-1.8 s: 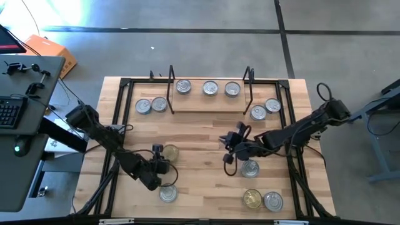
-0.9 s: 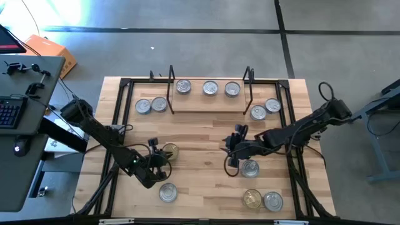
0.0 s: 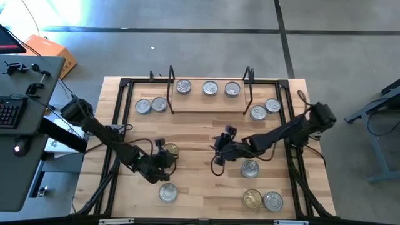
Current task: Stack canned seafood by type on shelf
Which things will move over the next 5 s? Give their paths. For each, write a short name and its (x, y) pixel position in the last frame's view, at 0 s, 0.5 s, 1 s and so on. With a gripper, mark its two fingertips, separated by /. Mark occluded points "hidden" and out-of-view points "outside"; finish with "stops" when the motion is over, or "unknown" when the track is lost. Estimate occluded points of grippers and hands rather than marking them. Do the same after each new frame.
silver can: (168, 193) (168, 193) (172, 190) (178, 182) stops
robot's left gripper: (178, 156)/(178, 158) (167, 191)/(166, 191) (176, 184)/(176, 184) (184, 175)/(184, 175) (183, 176)/(183, 176) (178, 159)/(178, 159) (157, 126)/(157, 126) (146, 121)/(149, 123) (153, 129)/(157, 133) (165, 175)/(164, 181) (174, 153)/(174, 158)
robot's right gripper: (210, 146)/(212, 139) (209, 153)/(211, 146) (240, 158)/(242, 152) (260, 187)/(262, 181) (254, 201)/(256, 195) (253, 199)/(255, 192) (246, 190)/(246, 183) (245, 189)/(245, 181) (244, 188)/(245, 181) (232, 187)/(230, 180) (205, 151)/(206, 144)

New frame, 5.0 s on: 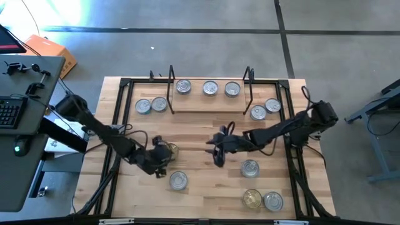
robot's left gripper: (174, 153)/(174, 158) (148, 122)/(151, 126) (149, 115)/(153, 119) (164, 130)/(167, 134) (169, 137)/(171, 141) stops
robot's right gripper: (205, 151)/(206, 144) (206, 153)/(207, 147) (231, 143)/(234, 137) (253, 142)/(257, 137) (269, 175)/(272, 169) (255, 155)/(259, 149) (265, 129)/(270, 125) (265, 131)/(270, 127) (264, 121)/(269, 118) (262, 119)/(267, 116) (258, 119)/(262, 116)

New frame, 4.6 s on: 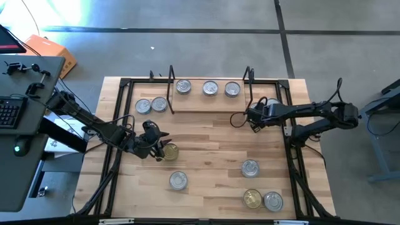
silver can: (258, 111) (258, 111) (246, 125) (235, 139) (211, 145) (205, 146) (207, 142) stops
robot's left gripper: (169, 134)/(172, 139) (169, 134)/(172, 139) (170, 134)/(172, 139) (171, 135)/(173, 139) (179, 137)/(181, 142) (194, 138)/(196, 143) (197, 138)/(197, 142) (202, 144)/(201, 149) (208, 144)/(206, 149) (207, 148)/(207, 148) (209, 147)/(209, 147)
robot's right gripper: (262, 120)/(267, 117) (257, 116)/(259, 114) (257, 118)/(257, 118) (239, 144)/(239, 144) (208, 149)/(208, 149) (214, 157)/(214, 157) (214, 145)/(214, 145) (218, 139)/(218, 139) (212, 154)/(212, 154) (215, 159)/(215, 156) (213, 153)/(211, 146)

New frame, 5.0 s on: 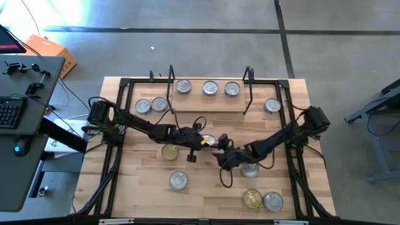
silver can: (208, 142) (202, 141) (200, 142) (199, 143) (201, 142) (203, 140) (205, 139) (207, 139) (210, 142) (211, 144) (210, 137)
robot's left gripper: (209, 147)/(209, 147) (209, 148)/(209, 148) (192, 131)/(192, 132) (190, 133)/(190, 133) (193, 145)/(193, 145) (195, 128)/(195, 128) (201, 145)/(200, 148) (204, 146)/(204, 146) (211, 146)/(211, 146) (212, 148)/(212, 148) (194, 137)/(194, 137)
robot's right gripper: (213, 153)/(211, 146) (214, 148)/(214, 141) (210, 152)/(211, 143) (210, 152)/(212, 143) (210, 141)/(214, 134) (212, 161)/(214, 153) (212, 163)/(213, 154) (212, 160)/(211, 151) (212, 154)/(211, 146) (212, 148)/(212, 141) (210, 147)/(211, 143)

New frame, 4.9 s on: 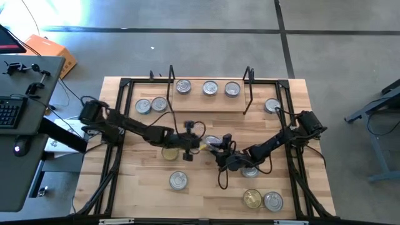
silver can: (211, 143) (204, 115) (211, 103) stops
robot's left gripper: (201, 140)/(201, 140) (177, 139)/(177, 139) (173, 142)/(173, 142) (174, 142)/(174, 142) (175, 142)/(175, 142) (177, 143)/(177, 143) (178, 143)/(178, 143) (188, 146)/(188, 146) (193, 146)/(193, 146) stops
robot's right gripper: (210, 149)/(211, 145) (202, 121)/(203, 117) (208, 109)/(208, 104) (207, 112)/(209, 103) (216, 116)/(218, 107) (213, 107)/(215, 103) (211, 127)/(212, 122) (238, 173)/(239, 167) (271, 196)/(274, 194) (269, 189)/(269, 189) (252, 172)/(252, 172)

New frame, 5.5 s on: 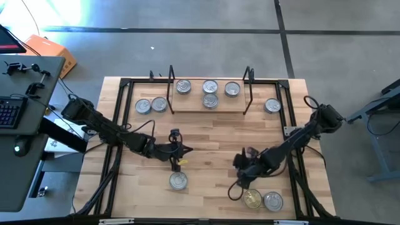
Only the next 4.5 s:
silver can: (250, 169) hidden (226, 155) (221, 157) (214, 153) (211, 148) (213, 146) stops
robot's left gripper: (193, 149)/(193, 149) (193, 149)/(193, 150) (193, 149)/(193, 149) (197, 151)/(197, 151) (211, 149)/(211, 149) (203, 156)/(203, 158) (209, 151)/(207, 158) (212, 151)/(210, 154) (214, 148)/(214, 148) (214, 149)/(214, 149)
robot's right gripper: (239, 169)/(239, 169) (244, 166)/(244, 166) (215, 156)/(215, 156) (235, 158)/(235, 158) (223, 150)/(223, 150) (221, 140)/(221, 140) (232, 151)/(232, 151) (230, 156)/(231, 154) (223, 159)/(223, 151) (216, 149)/(217, 142)

